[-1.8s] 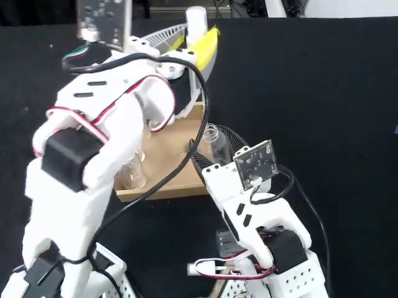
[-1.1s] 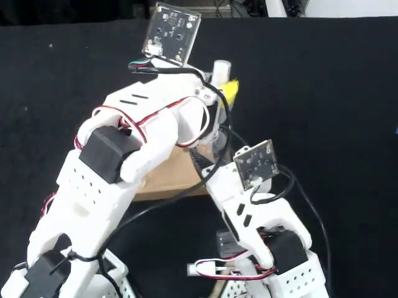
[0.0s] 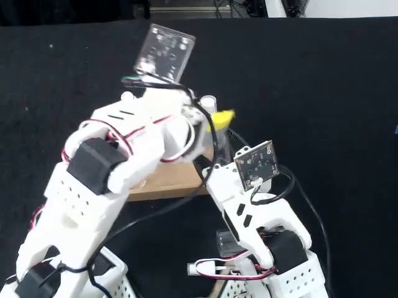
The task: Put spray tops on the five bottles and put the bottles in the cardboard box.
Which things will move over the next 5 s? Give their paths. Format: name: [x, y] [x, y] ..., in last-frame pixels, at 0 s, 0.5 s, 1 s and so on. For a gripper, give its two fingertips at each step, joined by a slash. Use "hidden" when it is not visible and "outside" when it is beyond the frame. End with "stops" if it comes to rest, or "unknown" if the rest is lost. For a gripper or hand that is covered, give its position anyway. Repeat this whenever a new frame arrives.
white spray top: [209, 114] [205, 118] [206, 121] [205, 124] [213, 114] [203, 99] [194, 90] [187, 96] [187, 98] [181, 95] [181, 97]
clear plastic bottle: [214, 149] [212, 148] [212, 148] [212, 148] [210, 132] [201, 120] [193, 112] [188, 118] [188, 119] [184, 116] [183, 117]
left gripper: [200, 106]/[234, 111] [173, 73]/[213, 83] [163, 79]/[202, 86] [152, 84]/[191, 96] [74, 110]/[107, 116] [51, 132]/[81, 136] [55, 145]/[81, 148] [53, 147]/[75, 145] stops
right gripper: [191, 142]/[218, 126] [189, 138]/[216, 124] [189, 138]/[216, 124] [189, 137]/[216, 124] [189, 119]/[222, 110] [181, 108]/[214, 99] [172, 99]/[202, 88] [169, 107]/[197, 97] [170, 107]/[195, 99] [166, 105]/[190, 97] [165, 106]/[190, 98]

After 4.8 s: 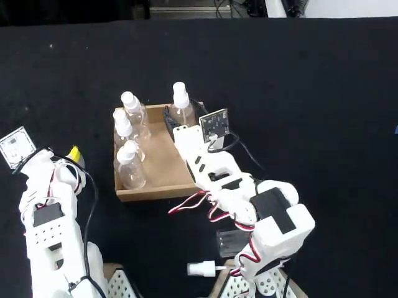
white spray top: [180, 96] [181, 97] [182, 98] [183, 98] [185, 97] [187, 97] stops
right gripper: [165, 106]/[190, 98] [165, 106]/[190, 98] [165, 105]/[190, 98] [165, 104]/[191, 97] [167, 103]/[194, 95] [169, 102]/[200, 93] [169, 106]/[206, 96] [167, 110]/[209, 99] [169, 99]/[215, 86] [184, 87]/[237, 74] [236, 101]/[287, 97]

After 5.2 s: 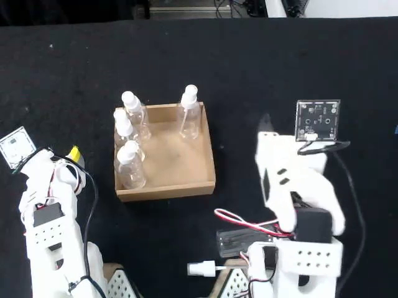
clear plastic bottle: [248, 240] [248, 240] [248, 240] [248, 240] [248, 240] [246, 231] [248, 230] [246, 230] [243, 227] [259, 211] [275, 195]
right gripper: [267, 114]/[314, 115] [274, 186]/[302, 174] [274, 203]/[298, 188] [274, 220]/[295, 202] [274, 228]/[292, 211] [269, 222]/[290, 206] [277, 208]/[302, 196] [267, 218]/[288, 201] [254, 229]/[271, 209] [267, 218]/[283, 196] [280, 208]/[295, 183]

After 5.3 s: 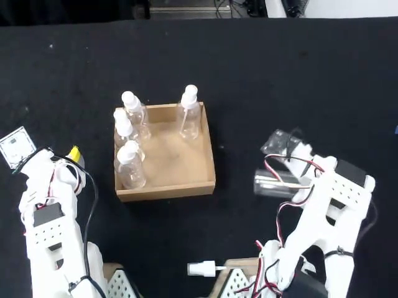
clear plastic bottle: [284, 186] [288, 187] [292, 188] [295, 188] hidden [330, 197] stops
right gripper: [287, 202]/[302, 175] [289, 203]/[304, 177] [291, 204]/[306, 179] [308, 202]/[324, 178] [347, 194]/[365, 172] [359, 178]/[381, 161] [358, 179]/[380, 166] [355, 190]/[373, 174] [350, 199]/[363, 178] [342, 205]/[352, 180] [334, 211]/[341, 183]

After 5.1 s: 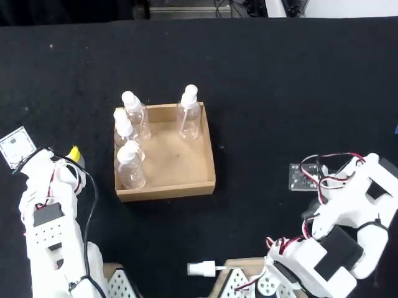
clear plastic bottle: [328, 197] hidden [332, 191] [334, 194] [336, 195] hidden hidden hidden hidden hidden hidden
left gripper: [53, 147]/[75, 146] [53, 147]/[75, 146] [53, 147]/[75, 146] [53, 147]/[75, 146] [53, 147]/[75, 146] [53, 147]/[75, 146] [53, 147]/[75, 146] [46, 141]/[70, 138] [28, 127]/[56, 119] [10, 112]/[41, 99] [97, 104]/[136, 112]
right gripper: [333, 212]/[339, 183] [330, 206]/[343, 181] [330, 205]/[344, 180] [331, 207]/[347, 183] [339, 212]/[358, 192] [355, 215]/[376, 199] [358, 212]/[380, 197] [356, 212]/[378, 200] [354, 208]/[377, 201] [352, 203]/[376, 202] outside

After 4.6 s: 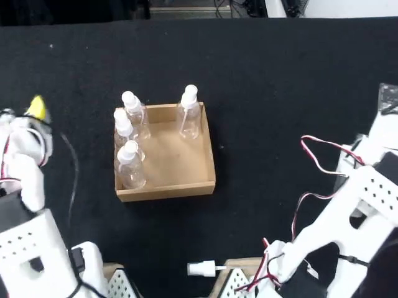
left gripper: [6, 109]/[39, 96] [119, 102]/[160, 116] [200, 219]/[211, 250] [202, 244]/[210, 272] [203, 253]/[211, 281] [203, 256]/[212, 284] [206, 258]/[213, 285] [210, 259]/[216, 285] [205, 261]/[210, 287] [205, 262]/[211, 290] [205, 262]/[210, 286]

